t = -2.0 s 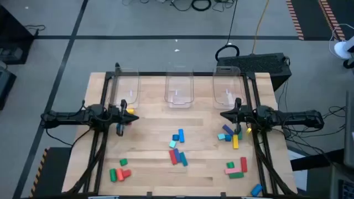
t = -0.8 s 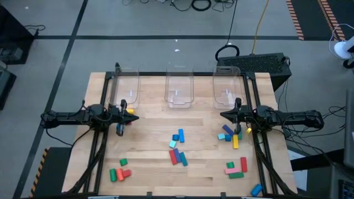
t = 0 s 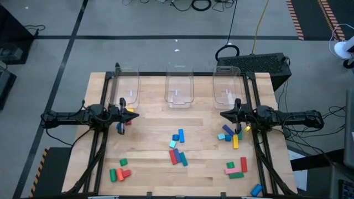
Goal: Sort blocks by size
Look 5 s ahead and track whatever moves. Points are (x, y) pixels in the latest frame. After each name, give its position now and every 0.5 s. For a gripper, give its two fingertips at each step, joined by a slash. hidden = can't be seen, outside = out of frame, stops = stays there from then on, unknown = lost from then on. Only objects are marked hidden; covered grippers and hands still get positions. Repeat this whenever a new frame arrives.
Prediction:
robot's right gripper: (220, 114)/(220, 114) (221, 109)/(221, 109) (214, 115)/(215, 111) (200, 121)/(202, 115) (206, 133)/(208, 127) (225, 129)/(229, 123) (226, 129)/(231, 124) (226, 131)/(230, 127) (225, 131)/(227, 128) (216, 130)/(218, 127) (211, 119)/(213, 116)

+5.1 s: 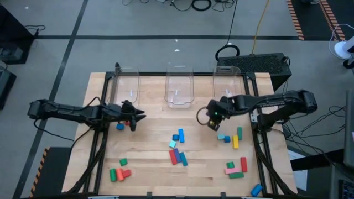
robot's right gripper: (211, 116)/(213, 114) (219, 94)/(221, 92) (226, 87)/(228, 86) (225, 91)/(227, 89) (224, 92)/(227, 90) (224, 89)/(227, 87) (222, 91)/(227, 87) (224, 88)/(230, 84) (223, 103)/(229, 99) (227, 123)/(233, 119) (236, 130)/(242, 125)

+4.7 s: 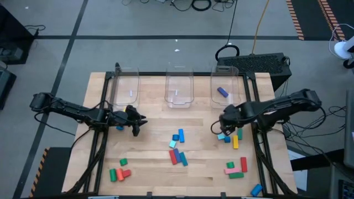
small dark blue block: (227, 139) hidden hidden hidden hidden hidden hidden hidden (218, 145) stops
robot's right gripper: (231, 127)/(238, 122) (238, 138)/(243, 132) (235, 144)/(242, 140) (234, 146)/(240, 143) (232, 147)/(237, 144) (231, 146)/(233, 144) (222, 143)/(224, 141) (217, 131)/(219, 128) (215, 120)/(217, 118) (215, 111)/(217, 109) (220, 99)/(223, 97)

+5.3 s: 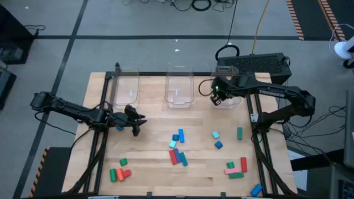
robot's right gripper: (221, 93)/(224, 91) (223, 90)/(226, 88) (224, 91)/(226, 89) (223, 97)/(226, 95) (221, 97)/(226, 94) (221, 89)/(226, 86) (216, 92)/(220, 88) (210, 110)/(214, 106) (220, 125)/(225, 121) (232, 132)/(238, 127) (237, 135)/(245, 130)

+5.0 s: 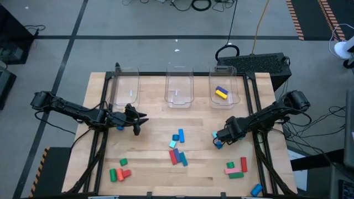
teal green rectangular block: (240, 133) hidden hidden hidden hidden hidden (222, 121) (216, 107) (216, 95) hidden hidden
robot's right gripper: (237, 135)/(245, 130) (233, 140)/(242, 135) (223, 140)/(230, 134) (222, 139)/(230, 136) (221, 139)/(229, 136) (224, 136)/(227, 134) (221, 125)/(224, 123) (216, 111)/(219, 109) (217, 98)/(220, 96) (221, 91)/(223, 89) (220, 91)/(222, 89)

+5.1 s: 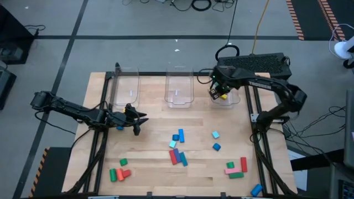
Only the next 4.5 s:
robot's left gripper: (147, 115)/(149, 119) (147, 115)/(148, 119) (146, 116)/(148, 119) (147, 116)/(148, 119) (147, 115)/(149, 119) (150, 115)/(151, 119) (152, 120)/(152, 125) (154, 129)/(154, 134) (159, 136)/(159, 141) (161, 140)/(161, 145)
robot's right gripper: (220, 91)/(223, 90) (222, 95)/(224, 93) (221, 96)/(225, 93) (224, 91)/(228, 88) (227, 102)/(231, 98) (223, 121)/(228, 117) (222, 142)/(226, 137) (226, 158)/(230, 153) (227, 165)/(231, 160) (237, 166)/(241, 161)

